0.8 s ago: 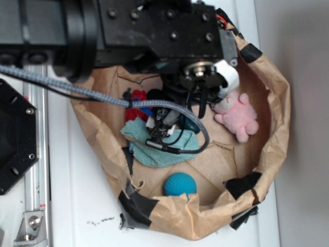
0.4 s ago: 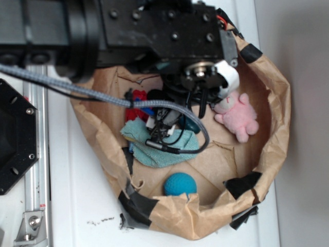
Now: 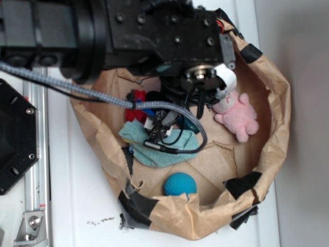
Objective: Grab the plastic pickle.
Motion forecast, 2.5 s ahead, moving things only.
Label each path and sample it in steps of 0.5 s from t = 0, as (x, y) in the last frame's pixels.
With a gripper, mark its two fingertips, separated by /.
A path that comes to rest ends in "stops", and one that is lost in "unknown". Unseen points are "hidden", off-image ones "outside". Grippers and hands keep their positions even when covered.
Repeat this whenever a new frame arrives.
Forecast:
dark green plastic pickle: (185, 120) hidden (171, 104) hidden hidden (143, 84)
light teal cloth: (159, 146) (158, 148) (168, 149) (172, 147) stops
crumpled red cloth: (141, 109) (140, 110) (138, 108) (136, 108) (132, 111) (128, 114)
black robot gripper: (154, 114)/(187, 101) (157, 118)/(181, 101) (172, 115)/(175, 96) (176, 109)/(166, 89) (165, 108)/(150, 86) (156, 101)/(136, 73)

